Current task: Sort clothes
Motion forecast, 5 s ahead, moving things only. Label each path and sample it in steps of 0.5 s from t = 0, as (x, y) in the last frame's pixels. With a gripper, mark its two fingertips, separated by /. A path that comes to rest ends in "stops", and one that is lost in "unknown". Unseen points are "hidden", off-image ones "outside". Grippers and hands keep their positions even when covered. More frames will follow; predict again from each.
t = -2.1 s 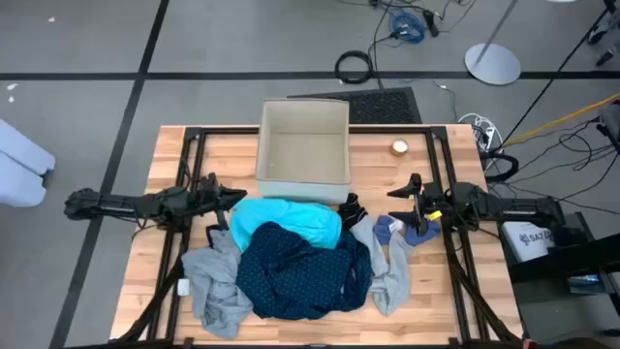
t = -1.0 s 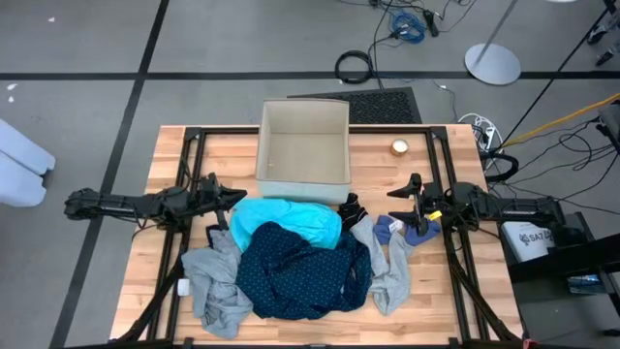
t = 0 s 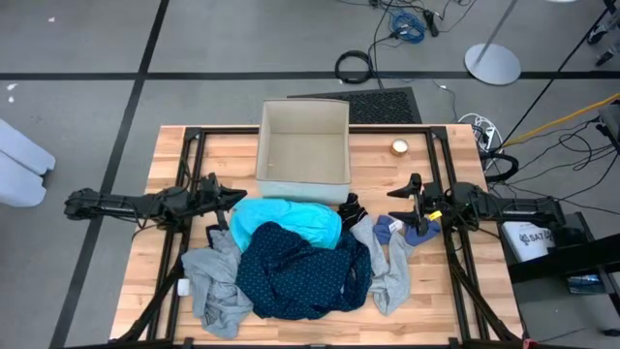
robot's left gripper: (248, 193)/(248, 194) (248, 193)/(248, 194) (248, 193)/(248, 194) (248, 193)/(248, 194) (247, 192)/(248, 193) (245, 193)/(245, 195) (238, 198)/(238, 200) (243, 243)/(243, 243) (236, 247)/(236, 248) (238, 238)/(237, 250) (237, 233)/(235, 248)
robot's right gripper: (388, 212)/(386, 194) (388, 212)/(386, 194) (388, 212)/(386, 194) (388, 211)/(387, 193) (389, 210)/(387, 193) (391, 199)/(389, 186) (407, 192)/(400, 177) (396, 191)/(389, 173) (351, 214)/(347, 194) (337, 226)/(333, 205) (336, 228)/(332, 206)

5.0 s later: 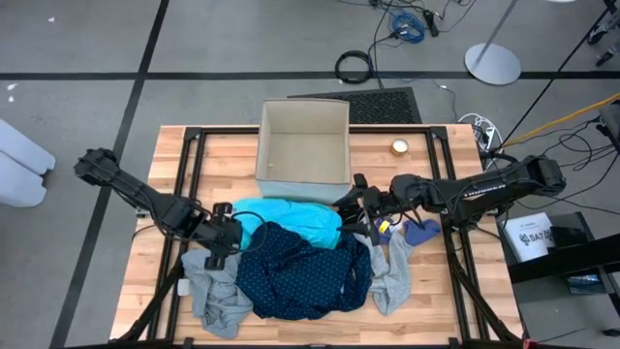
robot's left gripper: (237, 233)/(235, 248) (241, 233)/(238, 248) (235, 247)/(230, 261) (235, 251)/(229, 265) (232, 257)/(230, 261) (236, 251)/(232, 258) (233, 240)/(228, 254) (237, 224)/(233, 238) (250, 215)/(245, 229) (250, 210)/(247, 224) (249, 212)/(247, 223)

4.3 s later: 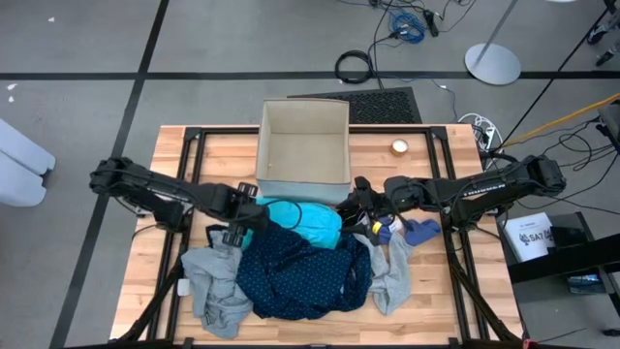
turquoise garment: (286, 225) (287, 225) (287, 224) (291, 218) (290, 207) (286, 201) (288, 199) (289, 200) (289, 198) (294, 212) (297, 223)
robot's left gripper: (251, 209)/(247, 223) (246, 211)/(243, 224) (258, 218)/(258, 219) (265, 199)/(265, 199) (273, 174)/(273, 174) (269, 156)/(269, 156) (275, 154)/(275, 154) (277, 156)/(277, 156) (268, 166)/(268, 166) (246, 216)/(246, 218) (273, 218)/(269, 237)
robot's right gripper: (339, 229)/(336, 209) (342, 231)/(339, 211) (342, 231)/(339, 211) (342, 231)/(339, 211) (345, 231)/(341, 212) (338, 235)/(334, 212) (325, 236)/(329, 220) (305, 231)/(307, 221) (327, 199)/(327, 199) (348, 194)/(348, 194) (335, 219)/(335, 219)

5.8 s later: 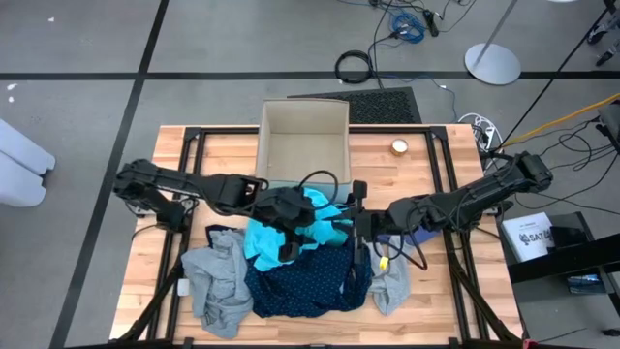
turquoise garment: (294, 227) (294, 226) (292, 222) (286, 213) (282, 215) (278, 227) (274, 238) (271, 243) (269, 244) (266, 245) (287, 209)
robot's left gripper: (316, 224)/(315, 241) (314, 229)/(314, 235) (304, 223)/(304, 223) (279, 179)/(279, 179) (275, 191)/(275, 191) (261, 222)/(261, 223) (239, 255)/(238, 256) (252, 266)/(251, 267) (250, 271)/(249, 272) (252, 260)/(251, 261) (259, 183)/(259, 184)
robot's right gripper: (322, 221)/(322, 221) (323, 222)/(323, 221) (341, 212)/(345, 191) (343, 233)/(347, 208) (328, 225)/(333, 203) (315, 233)/(315, 210) (314, 244)/(311, 220) (311, 250)/(309, 226) (299, 240)/(297, 218) (301, 222)/(301, 221) (324, 167)/(324, 167)

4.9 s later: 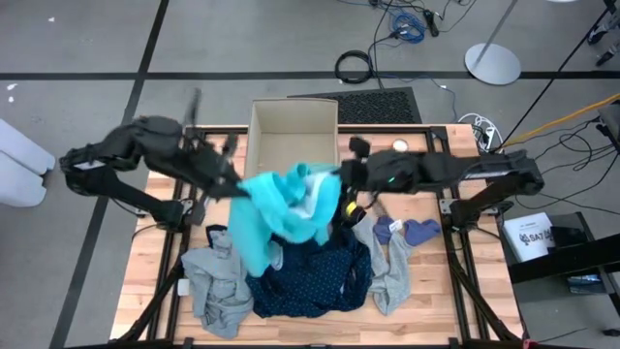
turquoise garment: (286, 209) (298, 207) (313, 237) (325, 241) (328, 241) (327, 242) (323, 245) (318, 242) (318, 242) (317, 240) (316, 231)
robot's left gripper: (259, 193)/(258, 194) (265, 191)/(265, 192) (285, 227)/(285, 227) (324, 226)/(324, 227) (344, 226)/(344, 226) (345, 225)/(345, 225) (349, 244)/(349, 245) (350, 233)/(348, 247) (359, 236)/(356, 253) (362, 242)/(360, 253) (356, 235)/(355, 239)
robot's right gripper: (322, 176)/(322, 176) (350, 186)/(350, 186) (385, 260)/(385, 260) (385, 247)/(385, 247) (389, 252)/(389, 252) (386, 256)/(386, 256) (363, 256)/(363, 256) (356, 246)/(356, 246) (353, 236)/(353, 236) (348, 236)/(348, 235) (362, 233)/(360, 223)

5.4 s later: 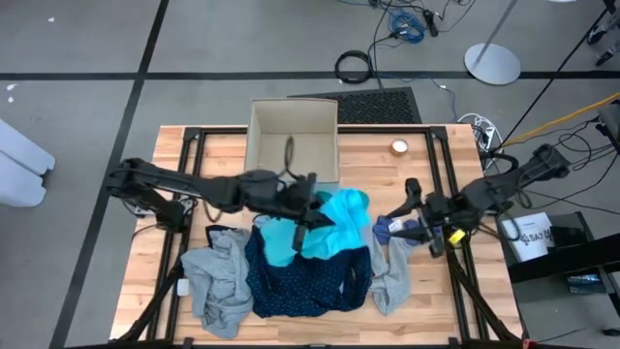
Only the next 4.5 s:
turquoise garment: (316, 225) (302, 174) (281, 99) (295, 120) (302, 134) (293, 143) (288, 151) (291, 156) stops
robot's left gripper: (343, 212)/(343, 216) (301, 132)/(302, 137) (267, 41)/(269, 44) (311, 67)/(313, 69) (335, 96)/(336, 98) (299, 115)/(301, 117) (308, 135)/(309, 138) (301, 134)/(309, 144) (298, 117)/(306, 130) (295, 178)/(297, 199)

